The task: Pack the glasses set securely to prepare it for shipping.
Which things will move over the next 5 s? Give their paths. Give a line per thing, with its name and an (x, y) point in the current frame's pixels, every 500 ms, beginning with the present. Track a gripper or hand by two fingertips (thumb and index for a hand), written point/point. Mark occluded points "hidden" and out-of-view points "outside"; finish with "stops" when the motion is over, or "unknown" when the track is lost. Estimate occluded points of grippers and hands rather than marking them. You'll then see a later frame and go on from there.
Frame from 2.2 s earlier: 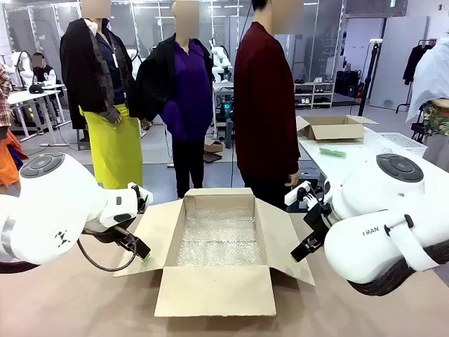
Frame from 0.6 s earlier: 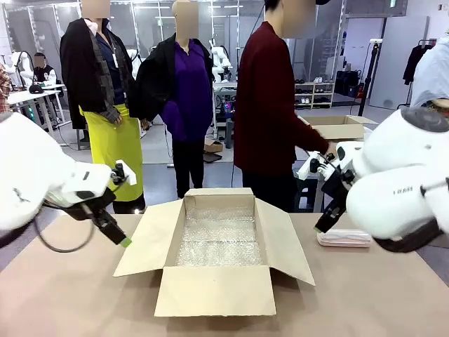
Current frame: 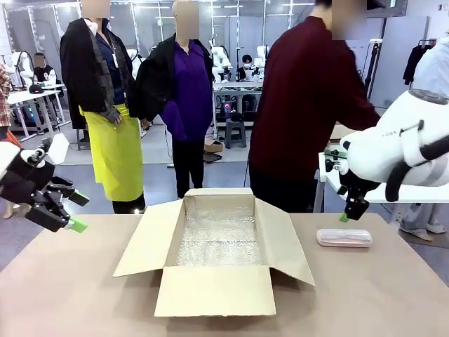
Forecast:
pink glasses case: (344, 238) (344, 238) (344, 238) (344, 238) (344, 238) (344, 238) (343, 237) (341, 226) (339, 213) (311, 201) (271, 196)
green glasses case: (333, 151) (333, 151) (333, 151) (330, 139) (327, 128) (326, 128) (330, 124) hidden hidden hidden hidden
hand on the right: outside outside (394, 106)/(402, 103) (363, 113)/(368, 114) (332, 120)/(334, 124) (324, 123)/(322, 129) (335, 118)/(335, 123) (335, 118)/(336, 123) (332, 120)/(334, 126) outside outside
robot's right gripper: (340, 196)/(342, 220) (339, 198)/(341, 222) (345, 218)/(350, 237) (344, 225)/(349, 241) (345, 230)/(350, 245) (343, 234)/(349, 250) (342, 244)/(343, 245) (341, 240)/(343, 245) (336, 216)/(340, 226) (309, 197)/(312, 207) (266, 199)/(268, 208)

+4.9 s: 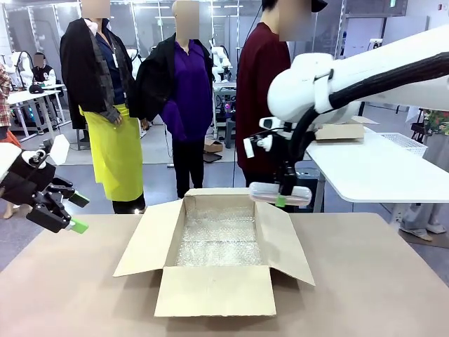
pink glasses case: (280, 194) (234, 205) (222, 214) (222, 223) (223, 231) stops
green glasses case: hidden hidden hidden hidden (323, 120) (314, 121) hidden hidden (326, 160) (338, 201) (339, 232)
hand on the right: outside outside outside outside (323, 119)/(326, 124) (314, 120)/(316, 126) (318, 121)/(321, 127) (324, 137)/(329, 145) (331, 153)/(337, 163) (338, 196)/(348, 204) (338, 225)/(349, 238)
robot's right gripper: (275, 196)/(278, 206) (233, 206)/(235, 216) (220, 215)/(222, 225) (222, 226)/(222, 235) (223, 222)/(223, 235) (223, 219)/(223, 232) (223, 219)/(223, 233) (223, 219)/(223, 233) (231, 195)/(229, 209) (258, 175)/(249, 188) (307, 172)/(290, 185)

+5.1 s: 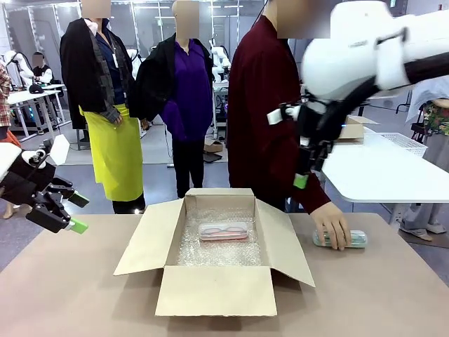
open brown cardboard box: (334, 128) (334, 128) (334, 128) (334, 128) (334, 129) (332, 130) (329, 132) (326, 134) (324, 136) (328, 144) (332, 144)
hand on the right: (337, 231)/(349, 245) (314, 216)/(317, 226) (290, 200)/(285, 207) (301, 184)/(296, 189) (305, 180)/(302, 185) (309, 180)/(306, 184) (323, 178)/(323, 183) (337, 177)/(340, 182) (336, 175)/(337, 181) (340, 135)/(343, 140) (361, 65)/(363, 64)
hand on the left: outside outside outside outside (319, 125)/(324, 127) (330, 124)/(329, 133) outside outside outside outside (318, 128)/(324, 130)
robot's right gripper: (321, 173)/(302, 186) (377, 190)/(349, 197) (425, 204)/(386, 206) (421, 205)/(383, 207) (421, 206)/(383, 208) (421, 206)/(383, 208) (402, 197)/(370, 202) (363, 175)/(350, 190) (342, 184)/(345, 200) (345, 188)/(352, 202) (343, 200)/(351, 214)

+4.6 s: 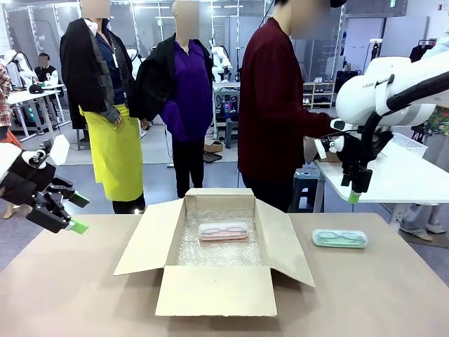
green glasses case: (340, 239) (340, 239) (340, 239) (340, 239) (340, 239) (340, 239) (340, 239) (340, 238) (342, 223) (329, 205) (314, 190)
clear bubble wrap sheet: hidden (366, 77) (342, 104) (322, 127) (319, 134) (319, 134) (319, 135) (321, 133) (321, 133) hidden hidden
hand on the right: (341, 125)/(345, 130) (366, 51)/(368, 48) (335, 81)/(337, 81) (313, 103)/(314, 107) (322, 99)/(322, 103) (331, 112)/(333, 115) (340, 126)/(344, 127) (350, 133)/(355, 132) (348, 126)/(352, 123) outside outside
robot's right gripper: (345, 188)/(352, 202) (343, 204)/(351, 218) (341, 223)/(349, 236) (338, 231)/(345, 246) (335, 234)/(342, 250) (339, 235)/(345, 252) (338, 240)/(342, 251) (338, 241)/(340, 248) (340, 225)/(344, 236) (338, 201)/(341, 211) (309, 191)/(312, 201)

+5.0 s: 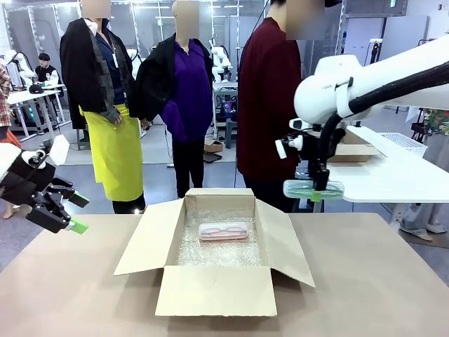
green glasses case: (314, 190) (277, 201) (246, 212) (227, 220) (223, 230) (223, 240) (223, 249) stops
hand on the right: outside outside (343, 138)/(349, 140) (347, 141)/(357, 142) outside outside outside outside outside (328, 107)/(335, 105) outside
robot's right gripper: (309, 191)/(312, 201) (272, 197)/(274, 207) (243, 215)/(245, 225) (226, 220)/(225, 230) (222, 231)/(221, 241) (222, 242)/(220, 252) (224, 243)/(221, 256) (223, 239)/(220, 253) stops

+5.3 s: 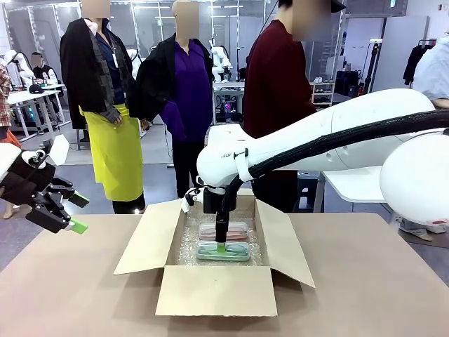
hand on the right: outside outside (354, 142)/(360, 147) outside (328, 142)/(332, 144) (330, 141)/(334, 144) (337, 140)/(343, 145) (342, 144)/(349, 153) (339, 151)/(345, 158) stops
robot's left gripper: (85, 230)/(88, 205) (85, 230)/(88, 205) (85, 230)/(88, 205) (85, 230)/(88, 205) (85, 230)/(88, 205) (85, 230)/(88, 205) (85, 230)/(88, 205) (85, 230)/(88, 205) (86, 224)/(88, 202) (99, 195)/(96, 196) (113, 199)/(108, 214)
robot's right gripper: (223, 237)/(220, 252) (234, 214)/(231, 228) (265, 194)/(258, 208) (312, 194)/(306, 213) (351, 201)/(350, 220) (353, 207)/(351, 225) stops

